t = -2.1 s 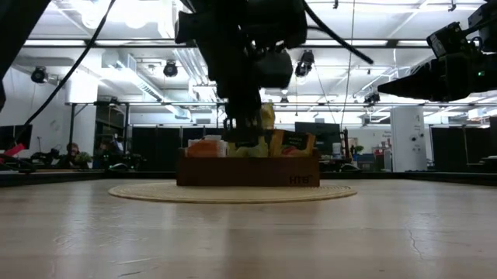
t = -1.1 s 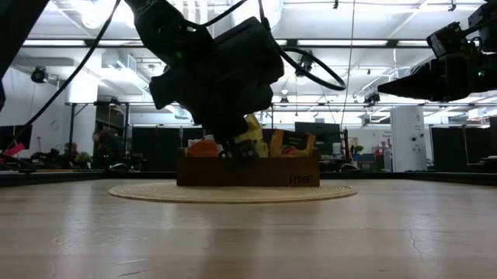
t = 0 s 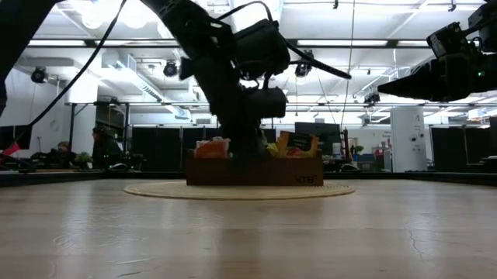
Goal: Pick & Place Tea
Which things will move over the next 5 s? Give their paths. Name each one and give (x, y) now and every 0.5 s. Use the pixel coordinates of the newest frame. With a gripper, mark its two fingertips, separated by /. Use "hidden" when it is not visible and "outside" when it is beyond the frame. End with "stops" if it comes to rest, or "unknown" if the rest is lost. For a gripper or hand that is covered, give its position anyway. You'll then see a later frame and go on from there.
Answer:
yellow tea packet: (256, 157) (250, 153) (231, 151) (235, 152) (235, 150) (239, 142) (239, 144) (240, 148) (235, 161) (232, 167) (232, 167)
wooden tea box: (255, 170) (248, 171) (229, 171) (237, 171) stops
round woven placemat: (239, 190) (234, 193) (202, 197) (217, 195) stops
robot's left gripper: (251, 165)/(251, 165) (239, 195)/(239, 195) (216, 194)/(216, 194) (230, 171)/(230, 171) (229, 167)/(229, 168) (231, 152)/(232, 152) (230, 152)/(230, 151) (229, 150)/(229, 149) (228, 133)/(229, 133) (234, 119)/(232, 121) (212, 137)/(209, 142)

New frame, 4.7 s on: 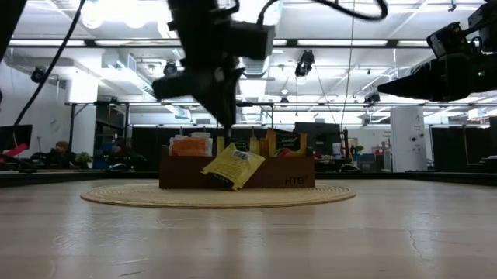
yellow tea packet: (232, 167) (232, 167) (232, 167) (232, 167) (232, 167) (236, 167) (251, 171) (265, 177) stops
robot's left gripper: (232, 121)/(230, 124) (200, 144)/(197, 149) (187, 148)/(183, 153) (203, 156)/(198, 162) (204, 164)/(199, 169) (210, 165)/(205, 170) (220, 163)/(216, 168) (222, 158)/(217, 163) (238, 159)/(234, 164) (241, 166)/(237, 171) (241, 170)/(237, 174)

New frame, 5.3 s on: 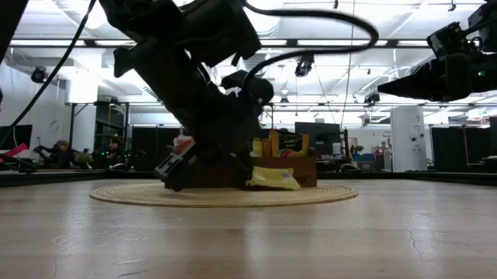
yellow tea packet: (273, 178) (278, 185) (278, 185) (278, 185) (278, 185) (280, 185) (283, 182) (290, 132) (272, 61) (254, 19) (240, 2)
robot's left gripper: (248, 166)/(243, 171) (256, 163)/(252, 168) (266, 170)/(262, 175) (279, 154)/(277, 158) (269, 165)/(270, 168) (261, 193)/(262, 197) (268, 193)/(268, 193) (279, 135)/(279, 135) (279, 57)/(279, 57) (248, 14)/(248, 14) outside
robot's right gripper: (378, 90)/(378, 90) (378, 90)/(378, 90) (378, 90)/(377, 90) (378, 90)/(377, 90) (378, 90)/(378, 90) (377, 90)/(377, 90) (378, 90)/(377, 90) (378, 90)/(377, 90) (377, 90)/(377, 90) (377, 88)/(377, 88) (384, 30)/(384, 30)

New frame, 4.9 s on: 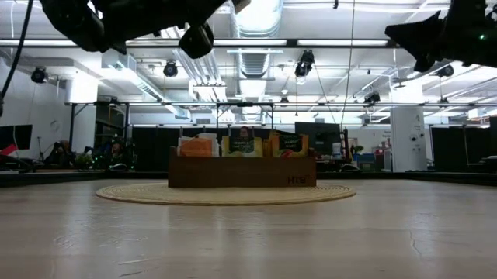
yellow tea packet: (239, 0) (241, 11) (272, 2) (275, 0) (276, 3) (276, 5) (280, 4) (302, 1) (283, 47) (255, 99) (245, 129)
robot's left gripper: outside (236, 5)/(236, 5) outside outside outside outside (273, 1)/(273, 0) (245, 18)/(245, 18) (238, 56)/(238, 56) (224, 47)/(224, 47) (218, 45)/(218, 45)
robot's right gripper: (383, 33)/(383, 33) (396, 20)/(393, 22) (389, 8)/(372, 25) outside/(328, 3) outside/(285, 2) outside outside outside (289, 42)/(289, 42) (257, 85)/(257, 86) (248, 124)/(248, 124)

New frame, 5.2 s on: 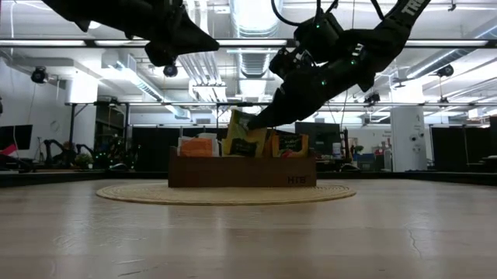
yellow tea packet: (245, 137) (242, 150) (240, 158) stops
robot's left gripper: (217, 44)/(217, 44) (218, 43)/(218, 43) (217, 42)/(217, 42) (217, 42)/(217, 42) (217, 42)/(217, 42) (217, 42)/(217, 42) (217, 45)/(217, 45) (203, 79)/(203, 79) (214, 45)/(214, 45) (214, 45)/(214, 45) (221, 18)/(221, 18)
robot's right gripper: (248, 127)/(248, 127) (243, 145)/(243, 145) (243, 151)/(243, 151) (240, 129)/(241, 132) (246, 120)/(244, 124) (255, 139)/(254, 140) (253, 118)/(252, 119) (275, 90)/(272, 89) (287, 36)/(286, 39) (288, 30)/(288, 35) (283, 17)/(284, 24)

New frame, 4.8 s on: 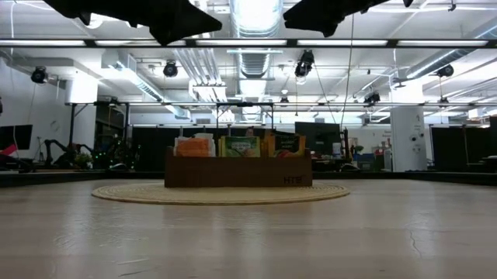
robot's left gripper: (220, 24)/(220, 24) (210, 10)/(210, 10) outside outside outside outside outside outside outside outside outside
robot's right gripper: (284, 19)/(285, 25) (290, 9)/(290, 18) outside outside outside outside outside outside outside outside outside

